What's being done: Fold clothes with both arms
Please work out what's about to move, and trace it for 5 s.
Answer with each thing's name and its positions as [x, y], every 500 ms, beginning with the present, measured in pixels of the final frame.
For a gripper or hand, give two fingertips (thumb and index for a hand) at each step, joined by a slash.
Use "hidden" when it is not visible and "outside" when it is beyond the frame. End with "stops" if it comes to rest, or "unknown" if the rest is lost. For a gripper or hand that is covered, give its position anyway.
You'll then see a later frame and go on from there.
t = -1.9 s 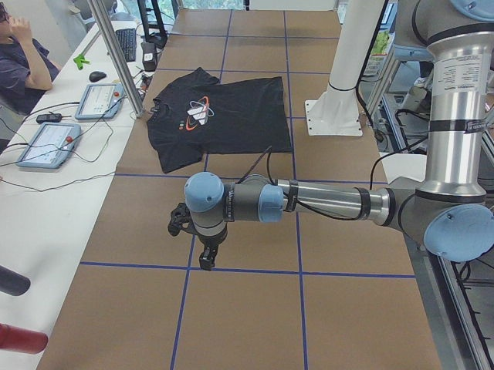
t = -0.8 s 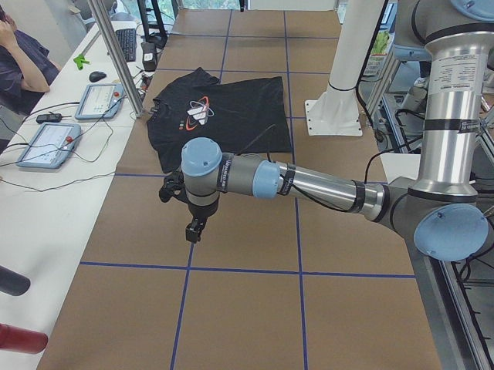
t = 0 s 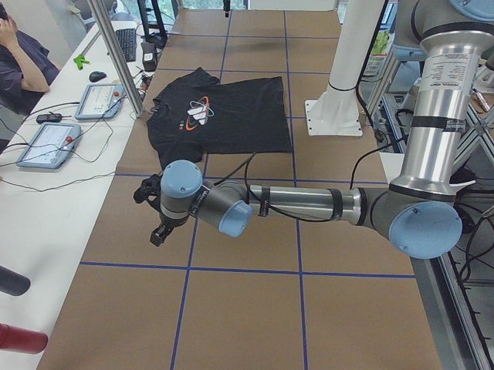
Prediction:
human hand on the left: [2, 23]/[0, 18] [2, 23]/[0, 18] [2, 23]/[0, 18] [2, 24]/[0, 19] [2, 27]/[0, 22] [2, 29]/[0, 26] outside outside outside outside [4, 33]/[1, 30]
robot's left gripper: [161, 239]/[181, 218] [166, 221]/[182, 200] [166, 213]/[183, 192] stops
robot's right gripper: [226, 17]/[225, 11] [221, 30]/[220, 24] [209, 48]/[210, 41] [203, 62]/[204, 56] [199, 68]/[201, 62] [200, 70]/[201, 65] [200, 70]/[201, 67] [200, 70]/[201, 68] [200, 68]/[200, 68] [196, 67]/[196, 67] [190, 76]/[190, 76]

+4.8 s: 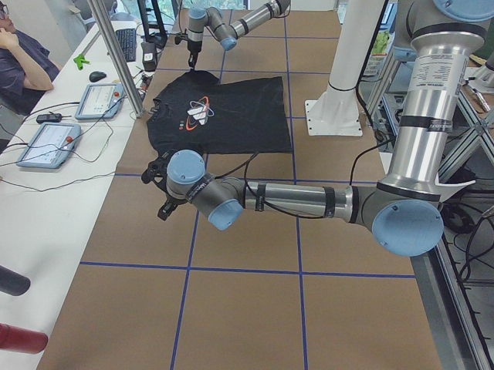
robot's left gripper: [167, 214]/[184, 193] [167, 213]/[184, 193] [167, 214]/[184, 193] [167, 213]/[184, 193] [166, 211]/[183, 191] [166, 185]/[181, 165] [169, 163]/[178, 145] [165, 163]/[172, 146] [164, 169]/[168, 153] [159, 175]/[163, 159] [163, 175]/[167, 161]
robot's right gripper: [192, 72]/[192, 72] [187, 79]/[187, 79] [187, 86]/[187, 86] [188, 90]/[189, 88] [184, 90]/[189, 82] [185, 73]/[190, 64] [203, 49]/[204, 41] [216, 34]/[215, 27] stops

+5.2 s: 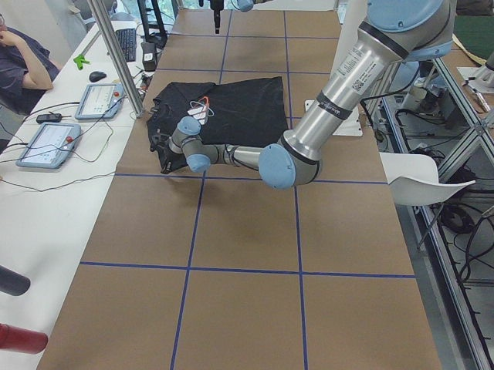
robot's left gripper: [163, 174]/[166, 164] [161, 174]/[163, 166] [163, 175]/[166, 167] [164, 175]/[165, 169] [164, 175]/[165, 170] [164, 174]/[166, 170] [164, 174]/[165, 170] [164, 173]/[165, 171] [165, 171]/[165, 171] [163, 159]/[163, 159] [172, 136]/[172, 136]

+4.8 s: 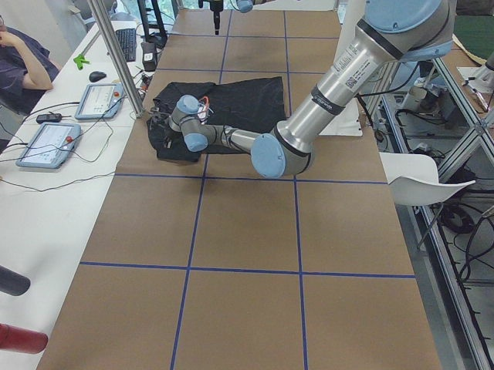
human hand on the right: [2, 37]/[0, 32] [2, 38]/[1, 32] [2, 38]/[2, 31] [2, 37]/[2, 29] [2, 33]/[2, 23] [2, 31]/[3, 19] [3, 31]/[6, 20] [3, 31]/[7, 21] [3, 32]/[6, 22] stops
robot's left gripper: [165, 146]/[165, 146] [181, 127]/[181, 127] [183, 120]/[183, 119] [181, 117]/[181, 117] [181, 114]/[181, 114] [184, 113]/[182, 107] [197, 112]/[196, 96] [216, 122]/[217, 104] [248, 137]/[249, 119] [274, 148]/[274, 131] [289, 147]/[287, 132]
robot's right gripper: [217, 35]/[216, 28] [217, 35]/[216, 28] [217, 35]/[216, 28] [217, 35]/[216, 28] [217, 35]/[216, 28] [217, 35]/[216, 28] [220, 33]/[221, 26] [236, 35]/[238, 29] [253, 42]/[255, 36] [267, 48]/[268, 40] [273, 55]/[273, 47]

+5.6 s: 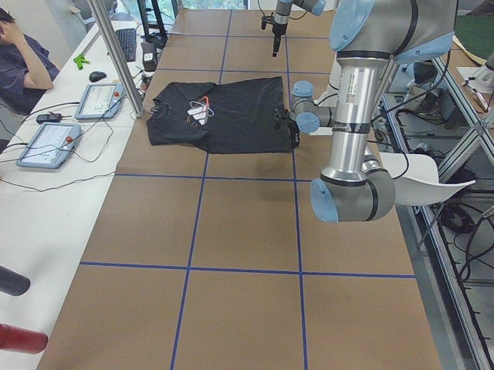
human hand on the left: outside outside outside outside [16, 33]/[18, 29] [49, 50]/[53, 52] [64, 59]/[70, 63] stops
human hand on the right: [2, 32]/[2, 22] [7, 34]/[12, 22] outside outside outside [68, 66]/[73, 73] stops
robot's left gripper: [292, 149]/[291, 139] [291, 149]/[291, 142] [290, 151]/[290, 144] [289, 152]/[289, 146] stops

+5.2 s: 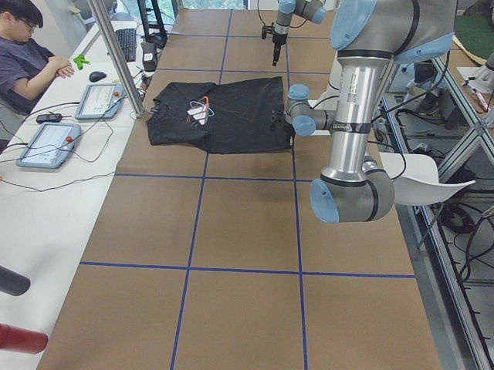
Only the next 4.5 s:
robot's left gripper: [288, 148]/[288, 148] [288, 146]/[288, 146] [288, 146]/[288, 146] [288, 146]/[288, 146] [288, 146]/[288, 145] [288, 145]/[288, 145] [288, 145]/[288, 145] [288, 145]/[288, 145] [288, 144]/[288, 143] [291, 131]/[291, 130]
robot's right gripper: [274, 66]/[274, 57] [271, 74]/[272, 65] [275, 78]/[275, 71] [277, 80]/[277, 73] [278, 80]/[278, 75] [279, 80]/[279, 75] [279, 80]/[279, 76] [279, 79]/[279, 78] [279, 78]/[279, 77] [279, 70]/[279, 70]

